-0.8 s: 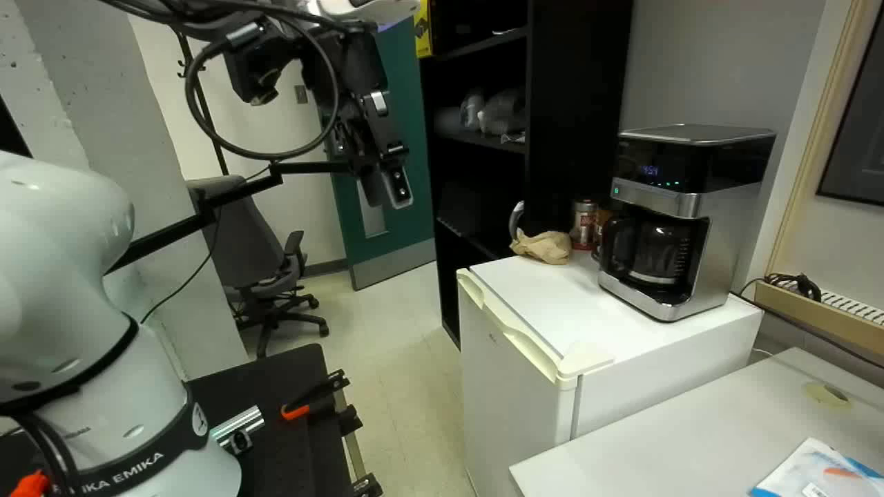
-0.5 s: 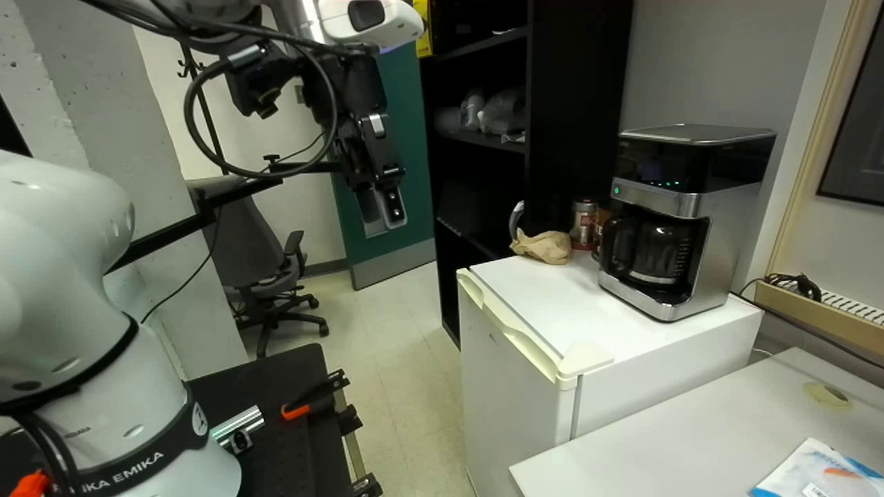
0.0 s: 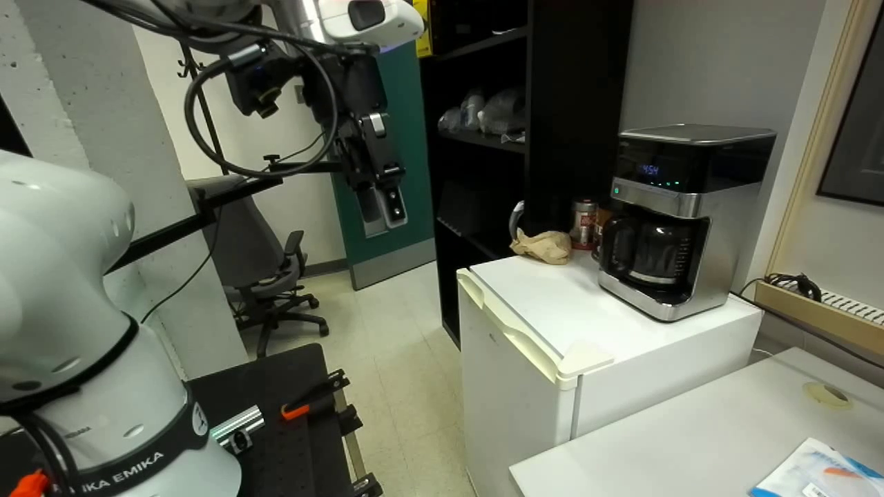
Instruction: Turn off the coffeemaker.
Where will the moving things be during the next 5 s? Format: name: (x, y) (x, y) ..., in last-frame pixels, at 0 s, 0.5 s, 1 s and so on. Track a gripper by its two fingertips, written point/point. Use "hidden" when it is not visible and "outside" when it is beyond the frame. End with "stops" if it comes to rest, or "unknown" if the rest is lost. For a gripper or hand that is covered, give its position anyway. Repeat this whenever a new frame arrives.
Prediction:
gripper: (400, 225)/(378, 221) (443, 221)/(403, 226) (522, 211)/(469, 230) (584, 198)/(566, 208) (599, 194)/(599, 195) (589, 202)/(589, 202) (592, 194)/(592, 195) (607, 185)/(606, 186) (611, 190)/(611, 191) (616, 190)/(616, 190) (619, 190)/(619, 190)

